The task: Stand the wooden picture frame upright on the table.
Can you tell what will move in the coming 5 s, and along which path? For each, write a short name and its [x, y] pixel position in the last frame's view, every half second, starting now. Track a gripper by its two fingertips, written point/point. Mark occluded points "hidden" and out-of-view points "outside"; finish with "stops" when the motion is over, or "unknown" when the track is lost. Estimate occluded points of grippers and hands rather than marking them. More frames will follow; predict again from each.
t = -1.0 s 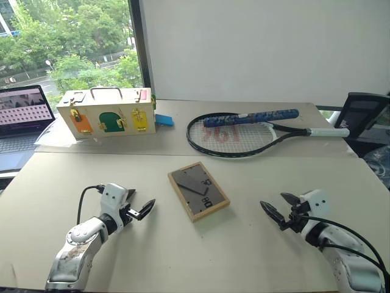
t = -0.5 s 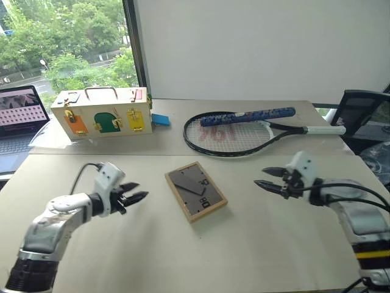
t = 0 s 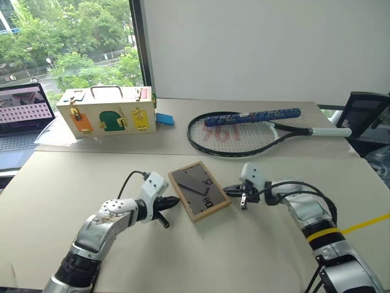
wooden picture frame: [199, 191] [191, 199] [194, 201] [196, 202] [196, 202] [200, 201] [202, 200] [198, 199] [194, 192] [201, 188] [206, 187]
left gripper: [180, 200]/[178, 198] [169, 201]/[168, 198] [170, 211]/[169, 208] [172, 214]/[171, 212] [151, 192]/[149, 190] [173, 204]/[174, 201] [193, 212]/[195, 209] [191, 215]/[193, 212] [184, 208]/[186, 205] [189, 205]/[191, 202] [192, 203]/[194, 200]
right gripper: [224, 191]/[224, 189] [213, 212]/[214, 209] [221, 201]/[222, 198] [218, 198]/[219, 196] [234, 196]/[235, 194] [229, 202]/[230, 200] [224, 206]/[225, 204] [220, 209]/[221, 206] [232, 171]/[233, 168] [219, 188]/[221, 170] [213, 204]/[215, 173]

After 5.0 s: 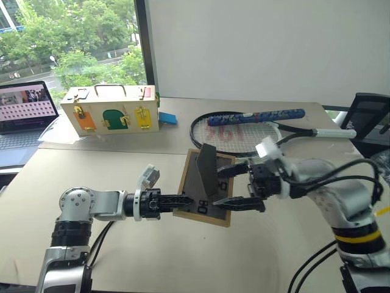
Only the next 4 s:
wooden picture frame: [206, 187] [199, 181] [203, 180] [204, 173] [204, 151] [202, 169] [200, 182] [201, 185] [203, 185]
left gripper: [192, 203]/[194, 200] [185, 198]/[187, 195] [190, 197]/[192, 194] [184, 196]/[183, 192] [150, 186]/[140, 180] [153, 200]/[141, 188] [154, 205]/[142, 192] [155, 205]/[143, 189] [153, 198]/[138, 182]
right gripper: [213, 204]/[215, 173] [252, 182]/[255, 154] [221, 146]/[223, 172] [219, 152]/[222, 160] [221, 148]/[220, 161] [210, 186]/[207, 191] [207, 201]/[204, 205] [211, 201]/[207, 213] [239, 195]/[231, 214]

